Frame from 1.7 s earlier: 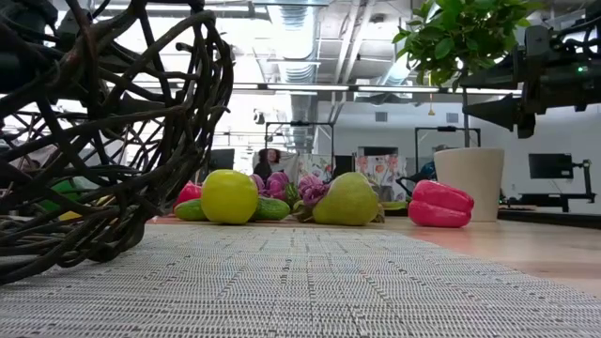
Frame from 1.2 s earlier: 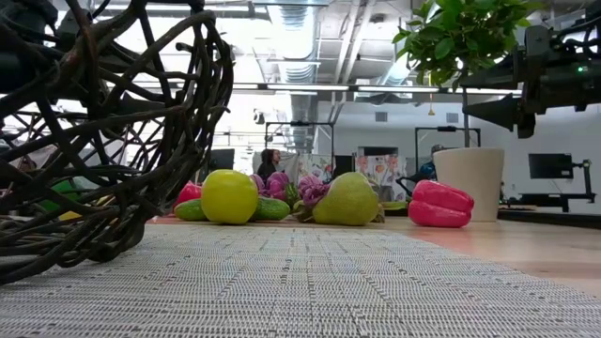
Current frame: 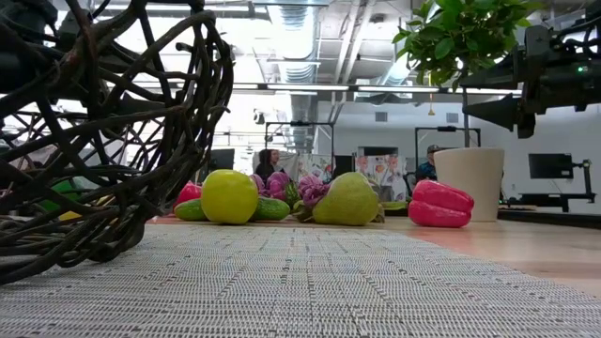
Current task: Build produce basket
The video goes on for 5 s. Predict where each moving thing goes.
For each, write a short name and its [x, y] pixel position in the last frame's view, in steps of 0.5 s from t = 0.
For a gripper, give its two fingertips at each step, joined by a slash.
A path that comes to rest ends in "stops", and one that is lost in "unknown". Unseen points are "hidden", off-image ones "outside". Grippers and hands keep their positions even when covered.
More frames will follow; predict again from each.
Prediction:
orange fruit: hidden hidden hidden hidden hidden hidden hidden hidden hidden [160, 163] [150, 68]
robot's left gripper: [169, 110]/[164, 75] [168, 114]/[168, 72] [166, 116]/[171, 75] [164, 117]/[170, 76] [177, 50]/[182, 5] [132, 127]/[167, 128] [120, 168]/[151, 171] [117, 195]/[148, 196] [128, 194]/[152, 194] [140, 177]/[162, 174] [137, 72]/[155, 45]
robot's right gripper: [459, 84]/[461, 109] [459, 77]/[461, 109] [459, 75]/[460, 115] [458, 81]/[461, 119] stops

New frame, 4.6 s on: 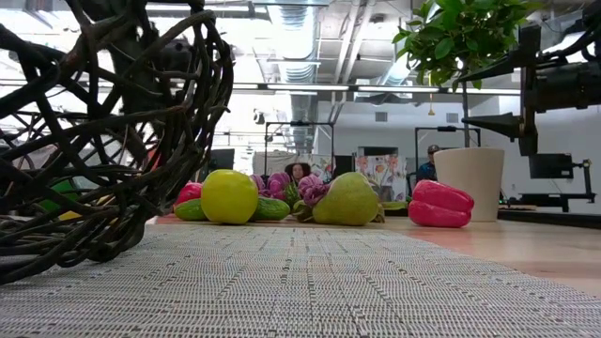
orange fruit: [160, 163] [147, 44] [30, 0] hidden hidden hidden [24, 8] hidden hidden hidden hidden
robot's left gripper: [148, 163]/[170, 157] [119, 49]/[136, 15] outside outside outside outside outside outside outside outside [94, 57]/[104, 11]

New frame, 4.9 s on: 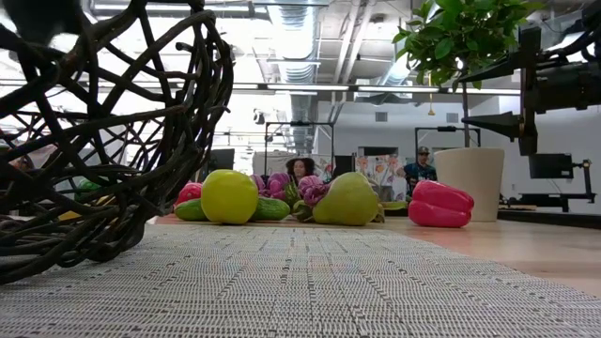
robot's left gripper: [46, 58]/outside [149, 89]/[187, 78] [163, 133]/[195, 134] [161, 169]/[191, 172] [165, 170]/[195, 172] [166, 179]/[196, 182] [163, 182]/[189, 185] [163, 182]/[178, 184] [181, 159]/[203, 159] [169, 172]/[200, 175] [165, 181]/[196, 185]

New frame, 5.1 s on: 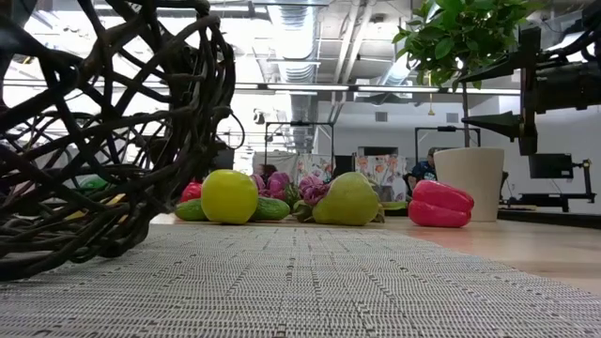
dark wicker basket: [102, 131] [102, 133] [102, 133] [102, 133] [101, 130] [102, 133] [100, 130] [95, 128] [90, 128] [85, 128] [85, 128]
red pomegranate: [195, 194] [195, 194] [195, 194] [196, 194] [197, 193] [197, 193] [197, 193] [199, 188] [201, 181] [203, 175] [258, 124]
robot's left gripper: [165, 182]/[195, 185] [197, 151]/[220, 150] [184, 159]/[213, 158] [189, 170]/[217, 170] [183, 180]/[212, 183] [178, 182]/[208, 184] [184, 180]/[215, 180] [180, 185]/[209, 189] [183, 185]/[200, 188] [191, 165]/[207, 167] [239, 121]/[255, 117]

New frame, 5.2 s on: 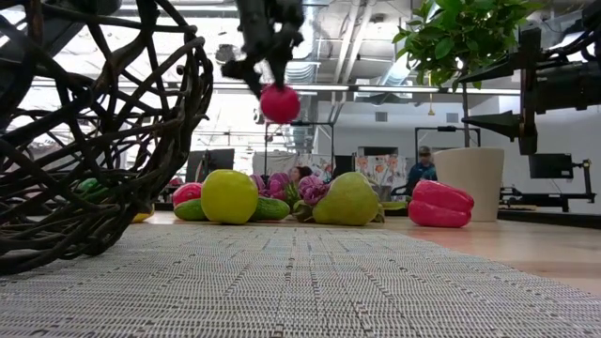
red pomegranate: [280, 103] [328, 0] hidden hidden hidden hidden hidden hidden [56, 39] [26, 132] [32, 146]
robot's left gripper: [263, 98]/[280, 89] outside outside outside outside outside outside outside outside outside outside

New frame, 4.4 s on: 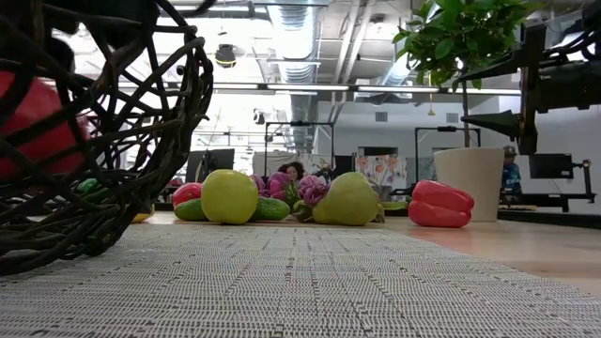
red pomegranate: [25, 129] [31, 143] [36, 158] [39, 167] stops
red apple: [190, 199] [190, 199] [190, 199] [190, 199] [190, 199] [191, 199] [194, 199] [197, 199] [204, 188] [239, 137] hidden
robot's left gripper: outside outside [111, 65]/[123, 30] [177, 112]/[206, 109] [171, 158]/[205, 155] [181, 180]/[217, 179] [179, 193]/[216, 192] [186, 193]/[206, 193] [194, 184]/[214, 182] [223, 143]/[241, 134] [282, 8]/outside

